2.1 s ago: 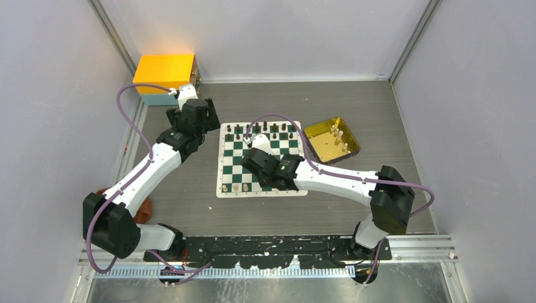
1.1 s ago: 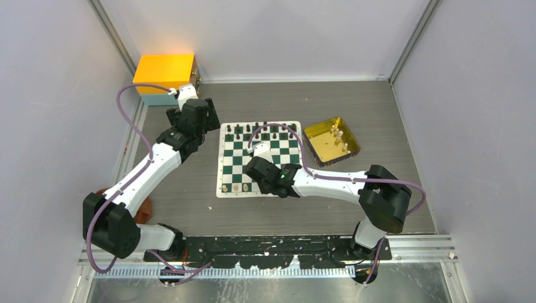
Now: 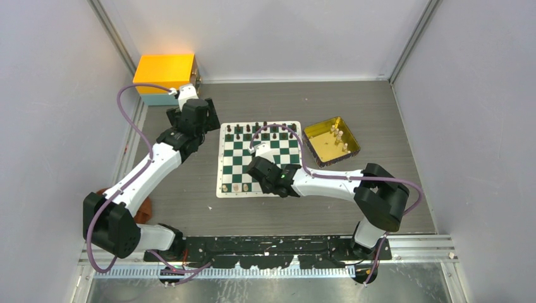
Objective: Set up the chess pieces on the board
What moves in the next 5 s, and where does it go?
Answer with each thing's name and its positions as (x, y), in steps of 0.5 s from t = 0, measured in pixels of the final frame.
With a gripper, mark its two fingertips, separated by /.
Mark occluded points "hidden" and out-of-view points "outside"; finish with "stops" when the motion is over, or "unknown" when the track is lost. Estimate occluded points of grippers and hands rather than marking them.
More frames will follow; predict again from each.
right gripper: (265, 187)/(270, 182) (265, 187)/(270, 182) (264, 185)/(271, 179) (271, 167)/(279, 161) (307, 141)/(315, 138) (330, 133)/(338, 132) (335, 134)/(343, 133) stops

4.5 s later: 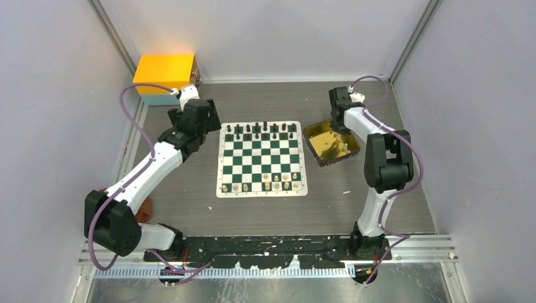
cream chess queen: (338, 137) (338, 136) (334, 134) (324, 130) hidden hidden hidden hidden hidden hidden hidden
right gripper: (337, 135)/(343, 134) (337, 134)/(342, 133) (334, 132)/(339, 131) (309, 134)/(314, 133) (276, 151)/(280, 148) (258, 168)/(262, 164) (253, 179)/(256, 175) (254, 183)/(257, 179) stops

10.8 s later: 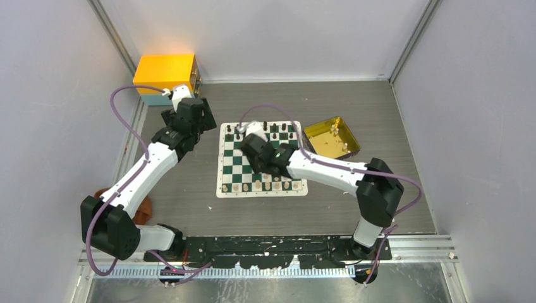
left gripper: (180, 131)/(206, 129) (183, 127)/(209, 126) (189, 123)/(214, 121) stops
right gripper: (258, 171)/(265, 165) (297, 139)/(305, 136) (330, 136)/(339, 134) (338, 142)/(346, 140) (341, 146)/(349, 143) (342, 147)/(349, 144) (342, 148)/(349, 145) (343, 148)/(349, 145) (343, 147)/(348, 146) (329, 133)/(334, 132) (298, 133)/(302, 131)

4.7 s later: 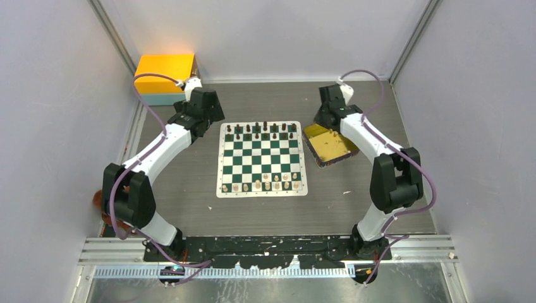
left gripper: (191, 123)/(216, 121) (187, 124)/(212, 122) (183, 126)/(209, 124) stops
right gripper: (322, 126)/(327, 126) (282, 144)/(285, 142) (263, 162)/(267, 160) (259, 174)/(262, 171) (257, 178)/(260, 175) stops

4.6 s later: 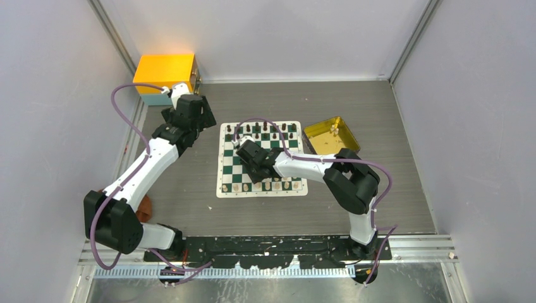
right gripper: (254, 181)/(260, 175) (253, 179)/(260, 173) (257, 166)/(264, 161) (299, 143)/(306, 140) (327, 130)/(334, 128) (329, 132)/(336, 130) (330, 131)/(337, 130) (330, 129)/(338, 128) stops

